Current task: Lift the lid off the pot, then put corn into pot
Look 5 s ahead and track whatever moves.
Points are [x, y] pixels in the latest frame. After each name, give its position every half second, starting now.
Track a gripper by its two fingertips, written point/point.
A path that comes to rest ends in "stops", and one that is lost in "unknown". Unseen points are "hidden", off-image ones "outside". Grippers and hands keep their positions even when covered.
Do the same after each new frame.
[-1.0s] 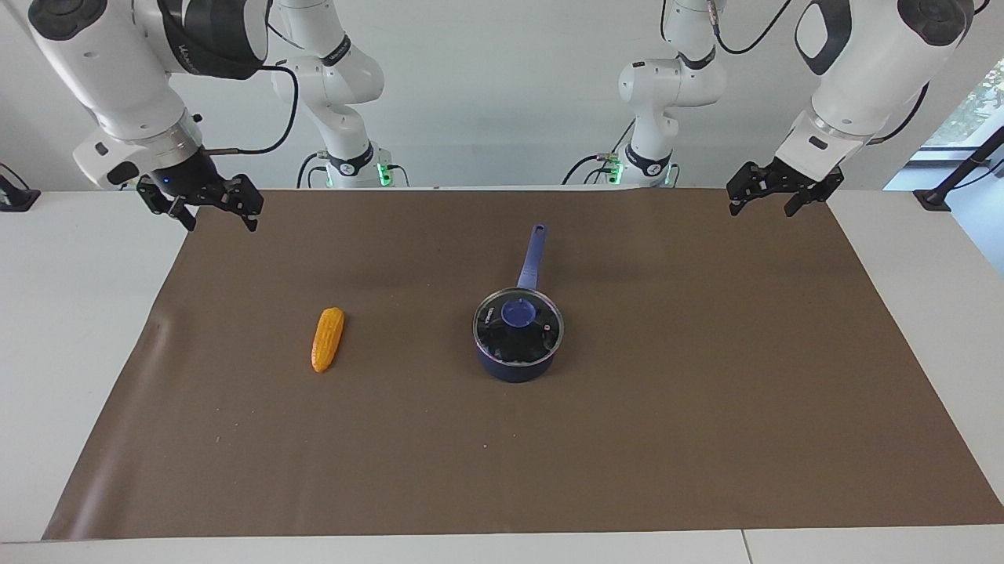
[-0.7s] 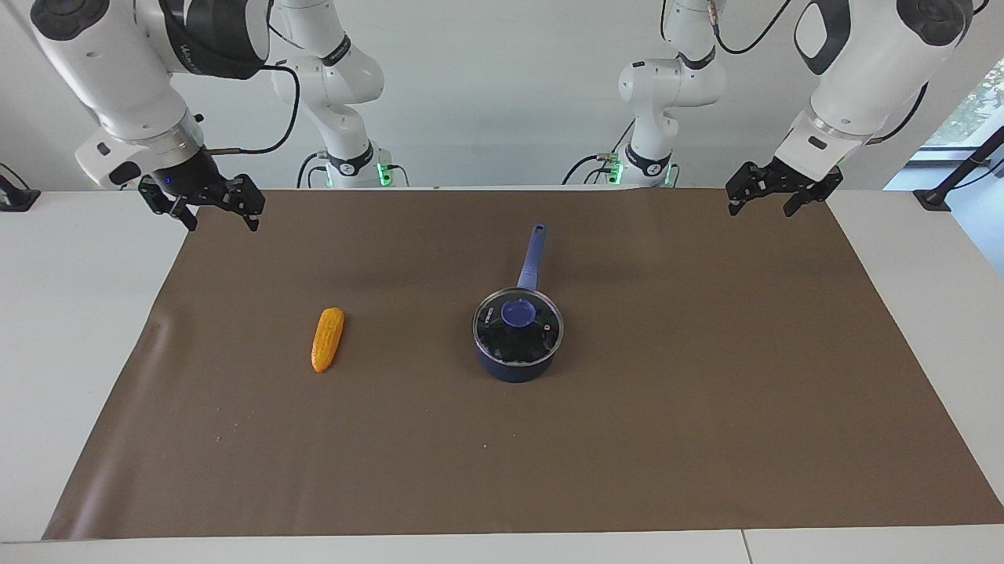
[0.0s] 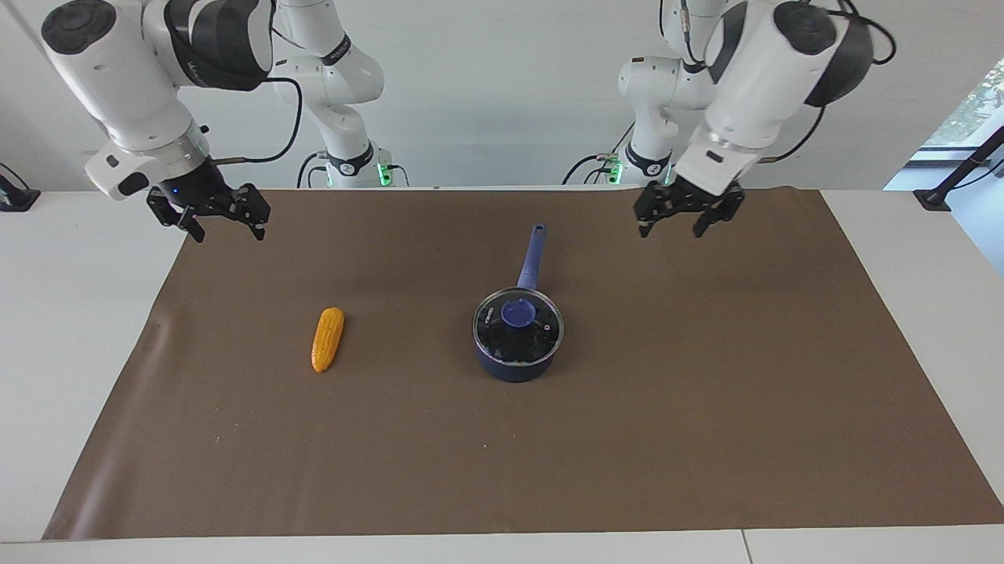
yellow corn cob: [326, 338] [326, 338] [326, 338] [329, 340] [328, 337] [331, 337] [331, 337] [335, 337] [386, 313] [492, 306] [522, 327]
glass lid with blue knob: [518, 324] [518, 324] [518, 324] [518, 324] [518, 324] [518, 324] [517, 324] [557, 310] [695, 296] [768, 313] [756, 329]
robot's left gripper: [640, 235]/[690, 234] [504, 302]/[552, 298] [505, 318]/[553, 314] [504, 323]/[551, 320] [497, 322]/[543, 319] [494, 320]/[539, 318] [500, 322]/[533, 321] [514, 311]/[548, 308] [735, 283]/[770, 280] [772, 317]/[803, 318] [747, 326]/[776, 327]
robot's right gripper: [206, 243]/[262, 242] [283, 310]/[331, 306] [303, 334]/[347, 331] [319, 336]/[341, 335] [320, 331]/[338, 329] [322, 331]/[341, 329] [323, 331]/[342, 329] [324, 331]/[343, 330] [387, 297]/[409, 296] [519, 302]/[539, 301] [507, 331]/[526, 331]

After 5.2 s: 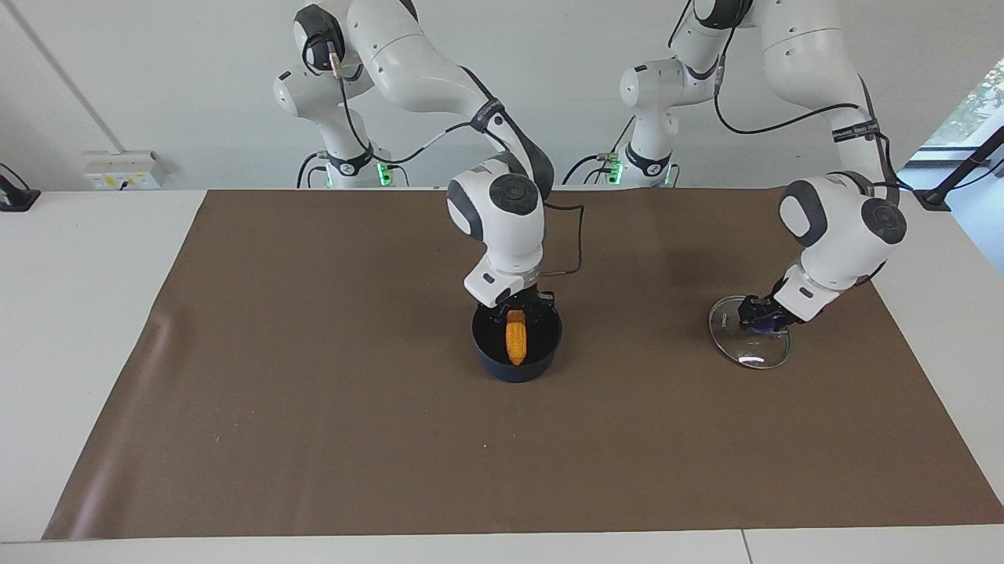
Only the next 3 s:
robot's left gripper: [747, 327]/[775, 328] [747, 324]/[790, 327] [768, 261]/[820, 261] [752, 225]/[802, 225] [736, 225]/[787, 225] stops
robot's right gripper: [503, 328]/[527, 329] [429, 300]/[481, 302] [237, 253]/[296, 251] [233, 245]/[288, 244] [229, 231]/[285, 231] [209, 225]/[264, 227] [200, 226]/[254, 229]

